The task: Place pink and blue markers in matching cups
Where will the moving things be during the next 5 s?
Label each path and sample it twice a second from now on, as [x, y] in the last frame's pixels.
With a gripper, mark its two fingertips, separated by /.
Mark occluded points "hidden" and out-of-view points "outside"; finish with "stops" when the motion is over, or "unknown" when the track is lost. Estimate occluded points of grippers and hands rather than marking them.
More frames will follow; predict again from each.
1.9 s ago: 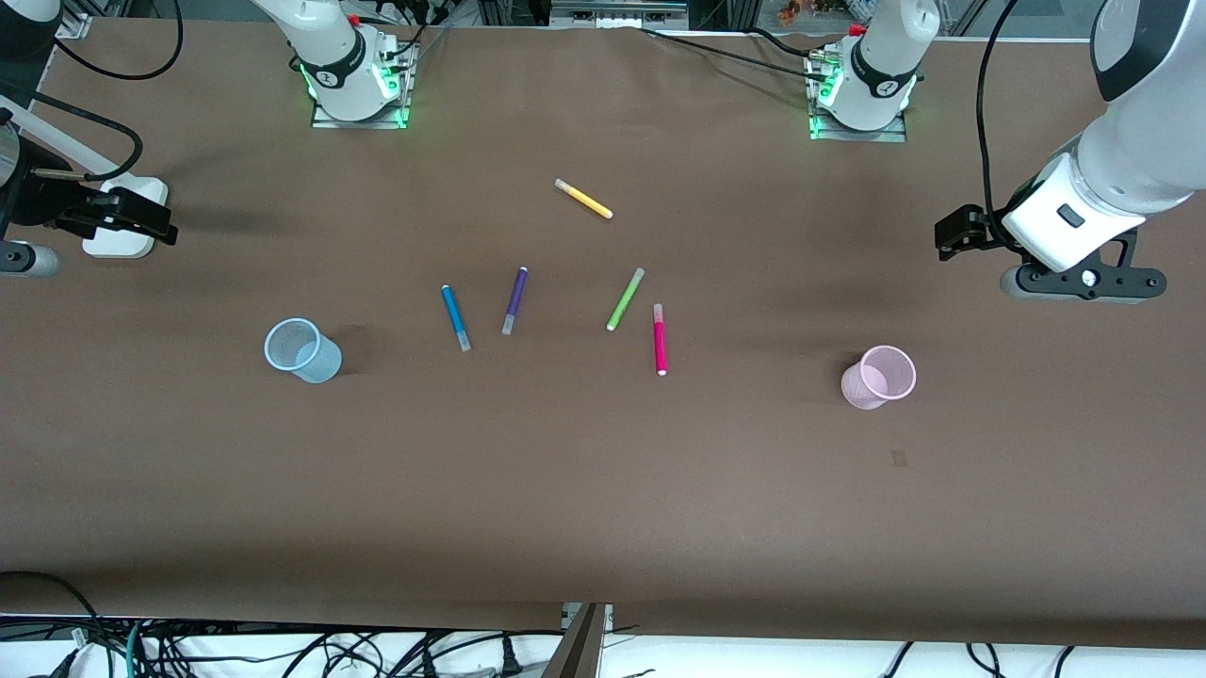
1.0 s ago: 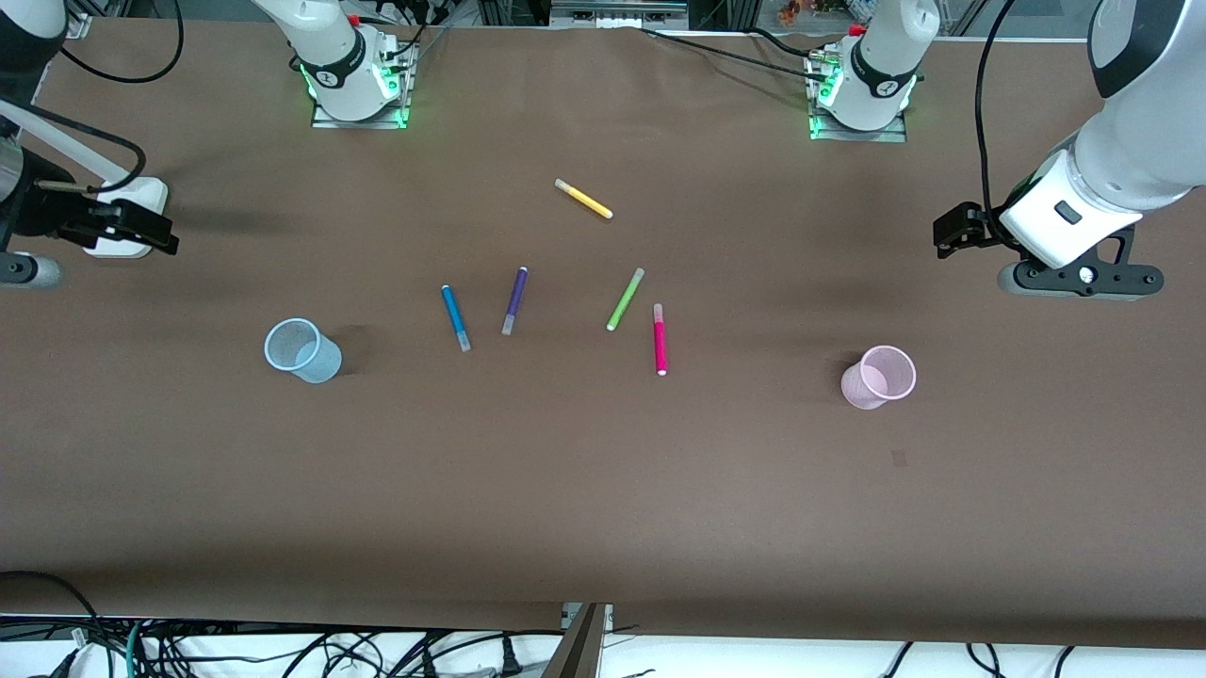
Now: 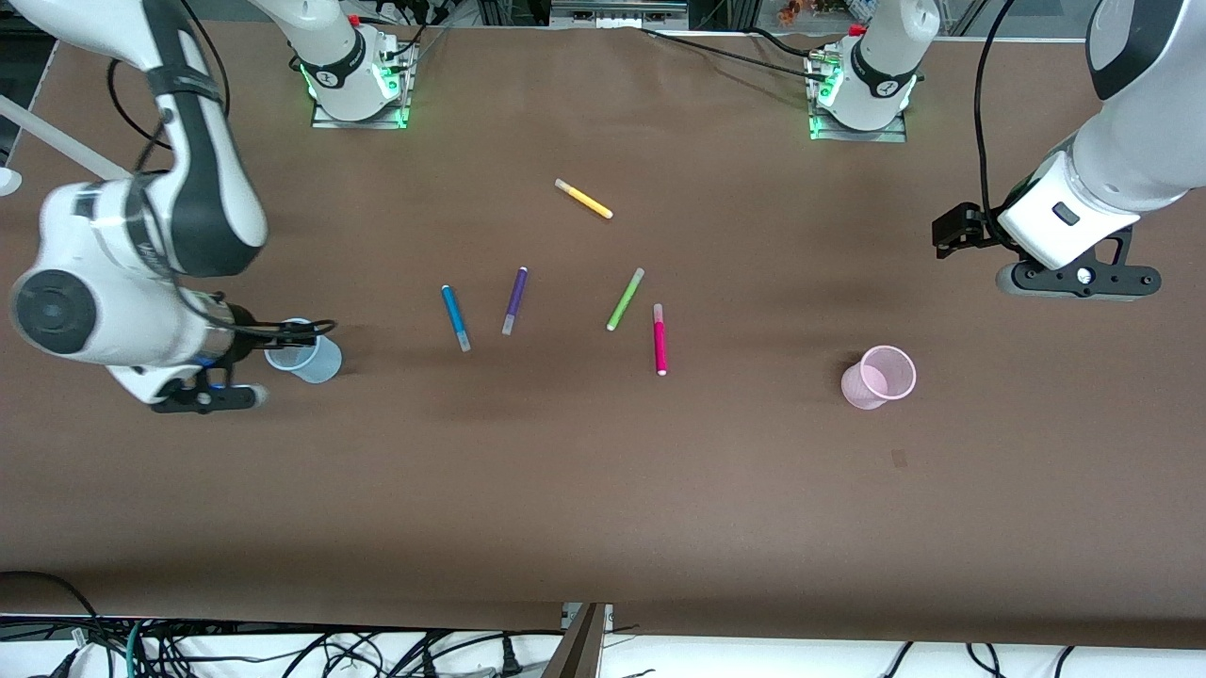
blue marker: [454, 316] [454, 316] hidden hidden hidden hidden hidden hidden [334, 373] [299, 357] [289, 343]
robot's left gripper: [941, 250]/[1017, 254] [941, 250]/[1017, 254] [942, 250]/[1018, 254] [942, 250]/[1018, 254] [942, 250]/[1018, 254] [943, 250]/[1018, 254] [943, 251]/[1019, 254] [943, 251]/[1019, 254] [942, 250]/[1017, 254] [902, 249]/[975, 255] [795, 280]/[860, 288]
robot's right gripper: [245, 342]/[305, 340] [320, 354]/[377, 345] [396, 353]/[447, 343] [430, 343]/[477, 331] [441, 340]/[481, 329] [456, 343]/[467, 340] [438, 356]/[447, 352] [357, 371]/[365, 365] [344, 376]/[349, 367] [318, 365]/[320, 355] [316, 346]/[315, 336]

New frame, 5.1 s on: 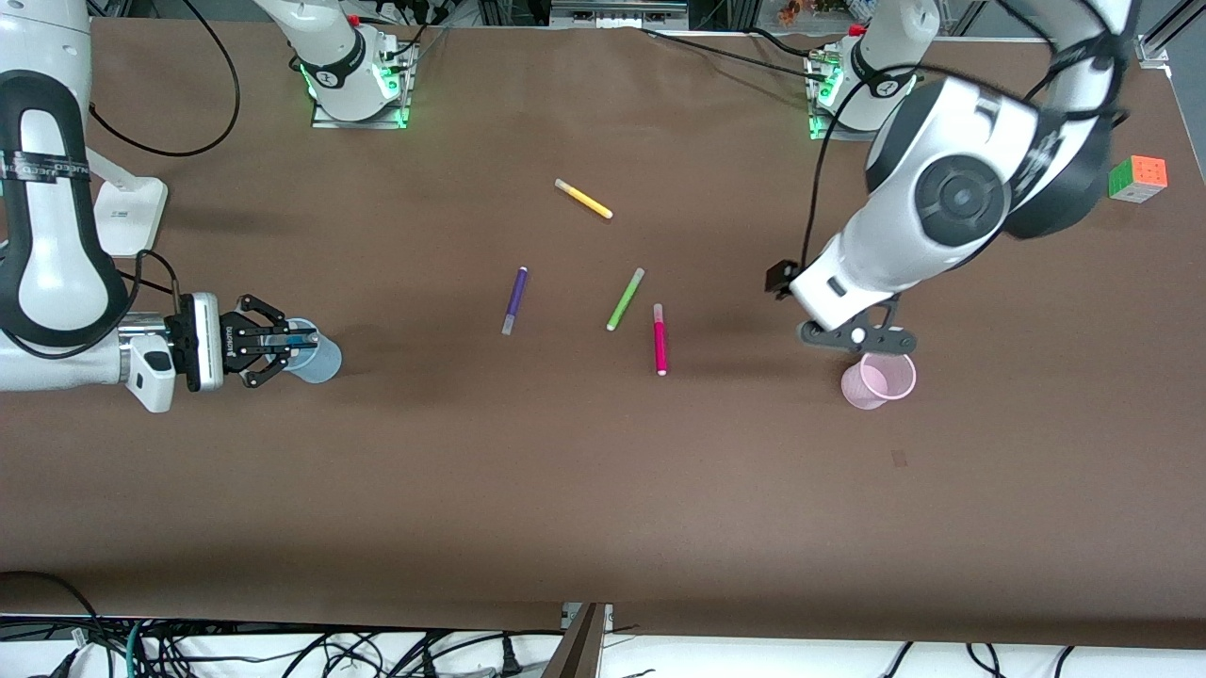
pink marker: [660, 339] [660, 339] hidden hidden hidden hidden hidden hidden hidden [878, 396] [887, 381]
robot's left gripper: [782, 291]/[845, 299] [699, 331]/[755, 333] [664, 352]/[716, 352] [639, 351]/[688, 349] [633, 354]/[677, 351] [649, 360]/[663, 359] [685, 368]/[695, 366] [796, 361]/[808, 363] [875, 395]/[884, 403] [859, 393]/[864, 404] [867, 378]/[870, 388]
robot's right gripper: [315, 343]/[314, 333] [303, 334]/[302, 324] [304, 337]/[302, 324] [283, 368]/[283, 314] [251, 369]/[269, 320] [226, 359]/[262, 330] [224, 322]/[278, 314] [205, 276]/[271, 278] [160, 260]/[228, 266] [97, 209]/[171, 222] [101, 206]/[175, 218]

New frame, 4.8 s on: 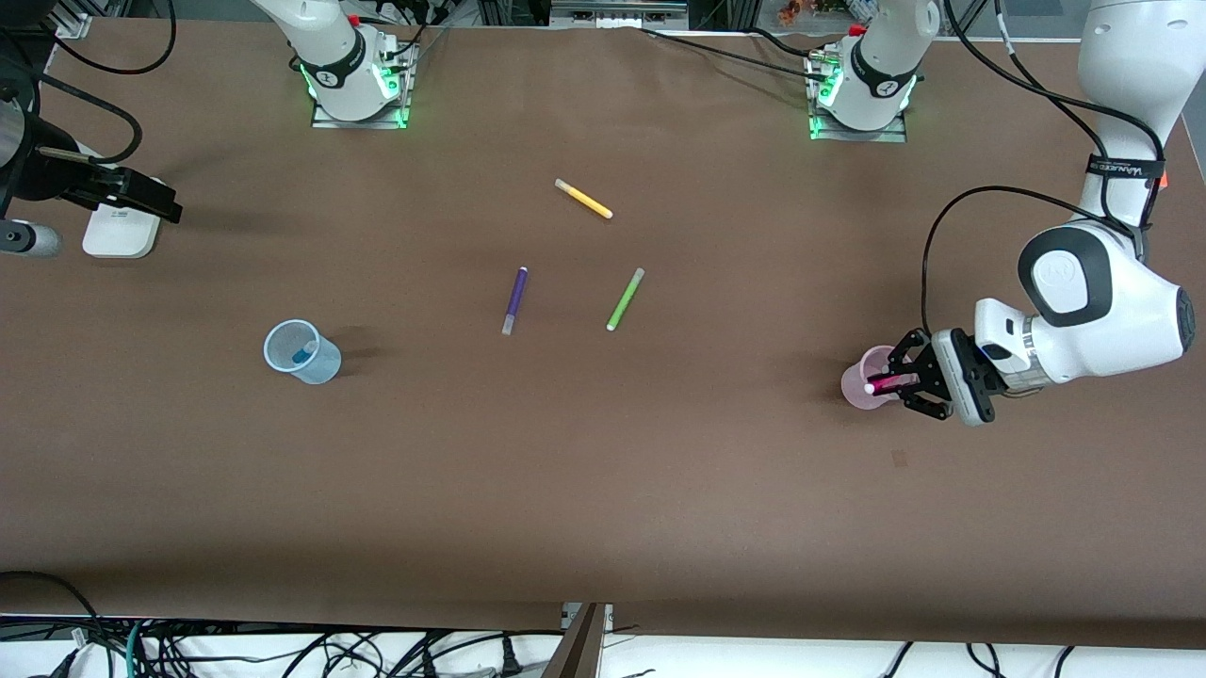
robot's left gripper: [871, 382]/[875, 392] [861, 377]/[864, 388] [870, 364]/[886, 408] [928, 303]/[974, 354] [955, 248]/[1029, 266] [895, 218]/[967, 227] [895, 221]/[968, 228] [924, 227]/[1001, 236] [933, 231]/[1012, 240] [942, 237]/[1020, 246] [939, 240]/[1016, 248]

